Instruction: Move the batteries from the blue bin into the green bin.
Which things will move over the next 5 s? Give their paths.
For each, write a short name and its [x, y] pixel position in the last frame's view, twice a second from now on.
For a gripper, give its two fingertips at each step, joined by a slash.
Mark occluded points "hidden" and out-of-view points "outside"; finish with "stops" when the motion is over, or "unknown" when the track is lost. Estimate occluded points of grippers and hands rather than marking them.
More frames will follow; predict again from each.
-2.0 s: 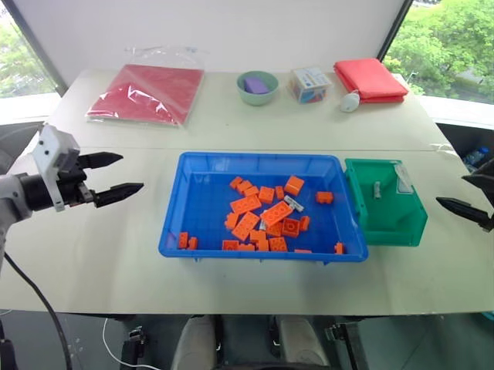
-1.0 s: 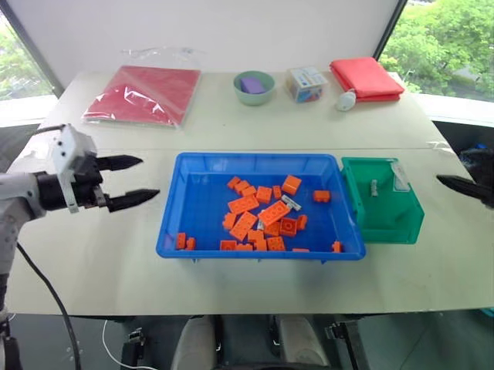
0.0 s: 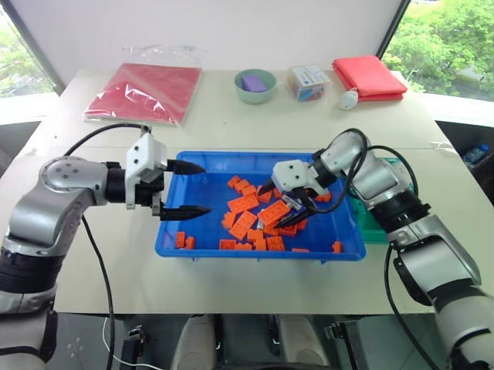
silver battery: [261, 220] [259, 219] [259, 219] [260, 218] [259, 218] [266, 220] [270, 216] [294, 192] [318, 169] [356, 169] [377, 197]
silver battery: [282, 210] hidden hidden [285, 208] hidden [283, 208] [283, 209] [286, 211] stops
long orange brick: [274, 212] [272, 210] [239, 214] [203, 227] stops
hollow square orange brick: [288, 227] [299, 222] stops
small orange brick: [302, 222] [310, 216] [310, 216] [311, 216] [310, 216] [310, 216] hidden hidden [315, 217] stops
long orange brick: [243, 225] [242, 225] [243, 225] [243, 226] [242, 225] [252, 223] stops
left gripper: [206, 170]/[211, 210] [211, 180]/[213, 220] [213, 181]/[214, 220] [216, 181]/[217, 220] [216, 177]/[218, 217] [216, 175]/[218, 216] [217, 177]/[218, 217] [219, 177]/[220, 217] [222, 177]/[222, 217] stops
right gripper: [257, 194]/[272, 227] [263, 203]/[272, 223] [234, 195]/[239, 218] [213, 190]/[216, 221] [246, 197]/[243, 226] [263, 195]/[256, 224] [277, 196]/[268, 222] [298, 177]/[289, 200] [320, 157]/[310, 178] [337, 153]/[325, 174] [310, 165]/[302, 193]

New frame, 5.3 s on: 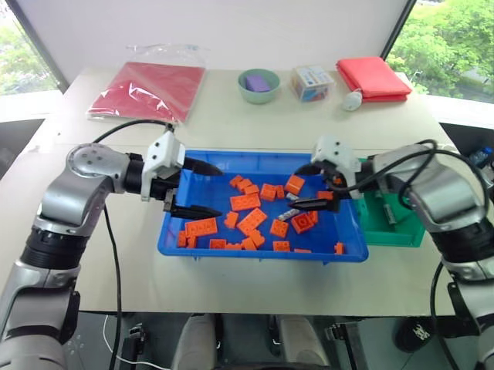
silver battery: [296, 200] [295, 202] [294, 204] [295, 206] [294, 208] [293, 209] [349, 185] [385, 193] [374, 216] hidden hidden
silver battery: [288, 214] [287, 214] [287, 214] [285, 212] [280, 214] [279, 219] stops
hollow square orange brick: [302, 223] [316, 227] [322, 229] stops
left gripper: [224, 173]/[222, 214] [221, 176]/[222, 216] [219, 174]/[221, 215] [220, 170]/[221, 211] [220, 168]/[222, 209] [220, 170]/[221, 211] [226, 170]/[225, 210] [235, 163]/[232, 203] [233, 163]/[232, 204] [224, 163]/[224, 204] [221, 163]/[222, 203]
right gripper: [293, 173]/[287, 205] [285, 191]/[287, 224] [281, 187]/[285, 222] [283, 199]/[287, 217] [284, 205]/[287, 215] [287, 206]/[287, 215] [347, 181]/[344, 190] [394, 174]/[382, 188] [309, 163]/[301, 193] [288, 198]/[292, 228] [279, 206]/[286, 235]

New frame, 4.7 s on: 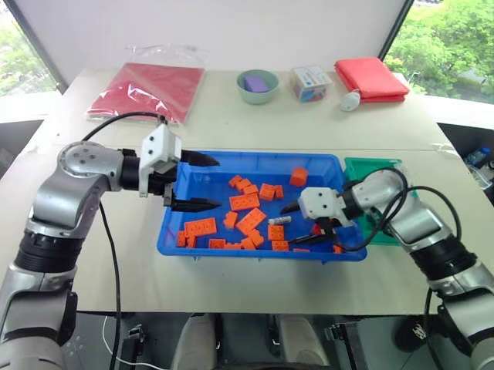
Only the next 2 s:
silver battery: [279, 220] [279, 220] [310, 212] [341, 203] [366, 195]
left gripper: [220, 163]/[222, 203] [222, 163]/[223, 203] [215, 158]/[218, 198] [209, 153]/[213, 192] [204, 150]/[208, 187]
right gripper: [279, 212]/[288, 242] [279, 203]/[284, 230] [322, 186]/[317, 214] [365, 169]/[349, 199] [402, 155]/[384, 184]

